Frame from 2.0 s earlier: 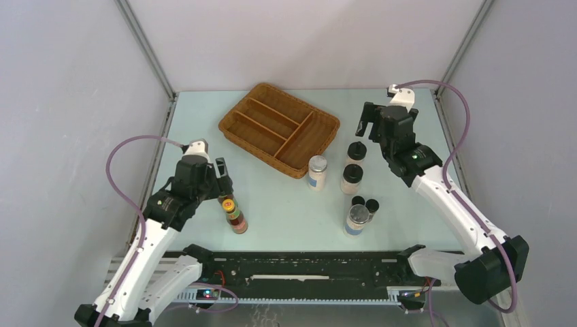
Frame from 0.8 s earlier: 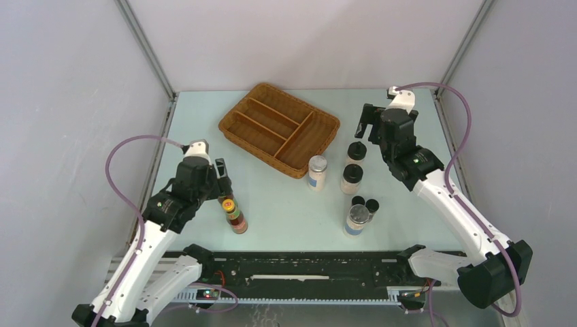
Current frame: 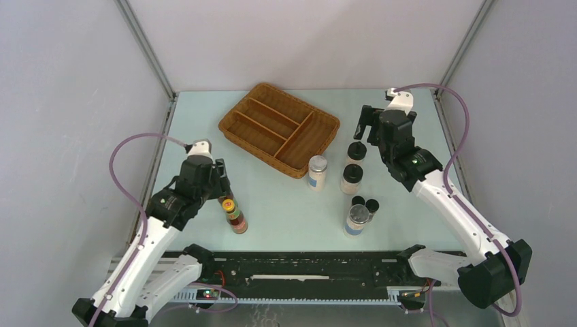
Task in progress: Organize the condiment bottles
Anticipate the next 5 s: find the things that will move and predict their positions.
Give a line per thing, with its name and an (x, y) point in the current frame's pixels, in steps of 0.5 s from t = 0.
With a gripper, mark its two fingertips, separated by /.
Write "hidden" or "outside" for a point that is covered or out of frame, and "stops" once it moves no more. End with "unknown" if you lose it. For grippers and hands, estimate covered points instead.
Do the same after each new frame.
yellow-capped sauce bottle with green label: (224, 189) (224, 189) (224, 189) (223, 189) (222, 189) (222, 181) (226, 159) (234, 129) (244, 102) (254, 91) (260, 85)
robot's left gripper: (209, 185)/(228, 182) (213, 185)/(229, 183) (214, 184)/(224, 183) (214, 183)/(224, 181) (211, 182)/(222, 180) (211, 178)/(221, 176) (214, 144)/(225, 142) (219, 96)/(230, 94) (232, 73)/(242, 71) (244, 71)/(253, 70) (248, 69)/(256, 67)
robot's right gripper: (360, 123)/(389, 127) (359, 123)/(388, 127) (358, 124)/(387, 127) (357, 124)/(386, 127) (356, 124)/(385, 127) (356, 124)/(384, 127) (355, 122)/(383, 126) (359, 115)/(386, 120) (363, 109)/(389, 116) (362, 109)/(388, 116) (359, 112)/(384, 118)

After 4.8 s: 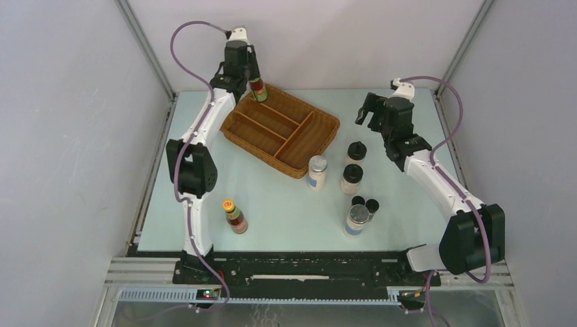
yellow-capped sauce bottle with green label: (258, 86) (264, 84) (265, 86) (266, 89) stops
robot's left gripper: (246, 67)/(255, 66) (253, 63)/(262, 62) (254, 64)/(263, 64) (255, 71)/(263, 70) (259, 72)/(267, 72) (258, 71)/(274, 71) (256, 68)/(276, 69) (257, 63)/(280, 64) (230, 45)/(259, 43) (200, 107)/(228, 101) (186, 140)/(213, 136)
robot's right gripper: (361, 111)/(386, 117) (359, 109)/(384, 115) (358, 110)/(383, 116) (356, 110)/(380, 116) (354, 111)/(379, 117) (354, 111)/(378, 116) (354, 111)/(378, 117) (353, 108)/(377, 114) (335, 113)/(361, 110) (291, 155)/(312, 137) (261, 209)/(271, 181)

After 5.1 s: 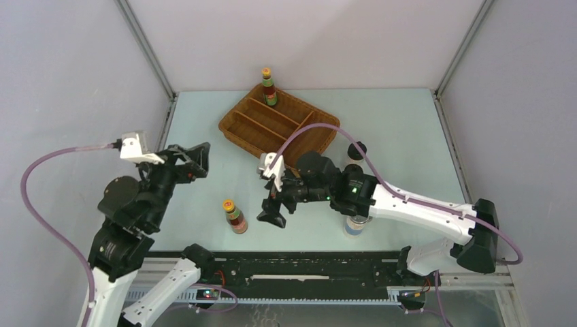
robot's left gripper: (181, 145)/(208, 142) (170, 157)/(198, 159) (178, 156)/(208, 163) (169, 155)/(200, 164) (168, 155)/(200, 164) (169, 156)/(200, 164) (168, 157)/(199, 166) (168, 158)/(200, 167) (167, 158)/(199, 168) (168, 159)/(199, 168) (163, 160)/(194, 168)
robot's right gripper: (257, 219)/(265, 189) (248, 232)/(251, 202) (241, 225)/(244, 196) (238, 219)/(242, 191) (232, 217)/(235, 190) (226, 217)/(228, 191) (225, 218)/(227, 193) (224, 215)/(226, 197) (224, 210)/(225, 199) stops

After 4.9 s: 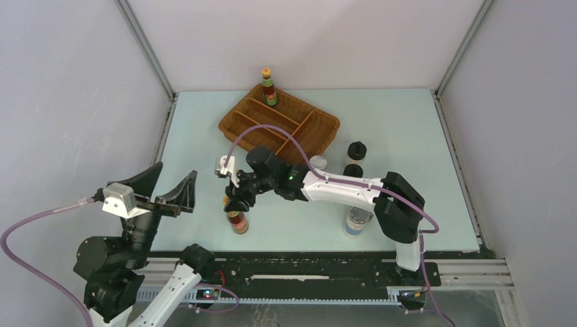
yellow-capped sauce bottle with red label: (235, 218) (236, 211) (234, 185) (240, 144) (262, 109) (287, 91) (288, 96) (291, 97) stops
robot's left gripper: (164, 160)/(195, 168) (161, 160)/(193, 167) (158, 158)/(190, 164) (158, 155)/(190, 161) (168, 149)/(200, 154) (184, 140)/(215, 146) (185, 139)/(216, 144) (186, 140)/(217, 144) stops
robot's right gripper: (225, 209)/(226, 199) (224, 202)/(226, 192) (225, 174)/(227, 164) (233, 131)/(237, 121) (256, 94)/(262, 87) (282, 75)/(288, 70) (284, 82)/(290, 77) (288, 81)/(294, 76) (289, 85)/(295, 80) (289, 85)/(295, 80) (285, 82)/(297, 73)

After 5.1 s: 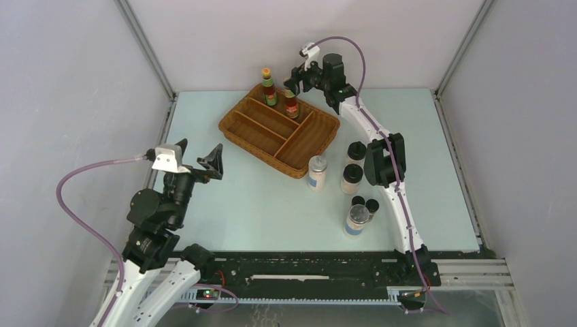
robot's left gripper: (189, 138)/(221, 143) (190, 139)/(223, 143) (193, 140)/(224, 146) (216, 136)/(244, 143) (246, 138)/(271, 147) (273, 150)/(295, 165) (297, 149)/(313, 170) (310, 160)/(322, 182) (311, 157)/(324, 179) (313, 150)/(327, 170) (314, 153)/(326, 173)
robot's right gripper: (285, 82)/(297, 72) (285, 84)/(297, 73) (288, 73)/(303, 60) (303, 58)/(325, 44) (333, 81)/(361, 71) (349, 95)/(378, 90) (354, 97)/(383, 94) (357, 96)/(386, 93) stops

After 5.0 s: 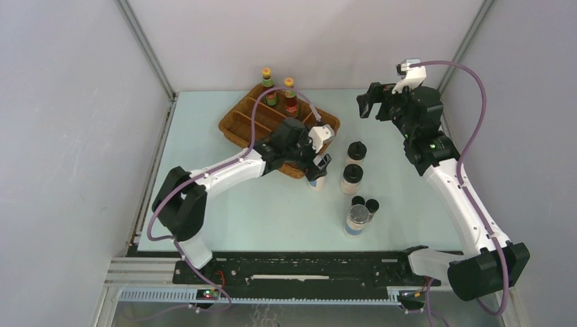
silver-lidded white jar with blue label: (316, 173) (316, 173) (316, 173) (316, 173) (316, 173) (311, 171) (295, 156) (258, 126) (247, 113) (249, 104) (251, 97)
robot's left gripper: (313, 153)/(326, 173) (316, 153)/(329, 172) (314, 156)/(327, 175) (316, 159)/(326, 173) (319, 160)/(327, 171) (313, 159)/(322, 171) (295, 141)/(307, 154) (248, 114)/(264, 122) (238, 106)/(253, 111) (240, 93)/(255, 98) (242, 85)/(256, 89)
robot's right gripper: (359, 96)/(387, 94) (360, 97)/(387, 94) (360, 97)/(387, 94) (359, 98)/(387, 95) (359, 98)/(387, 95) (360, 97)/(388, 95) (362, 100)/(390, 98) (364, 101)/(392, 100) (361, 98)/(389, 97) (368, 100)/(396, 99) (372, 98)/(401, 96)

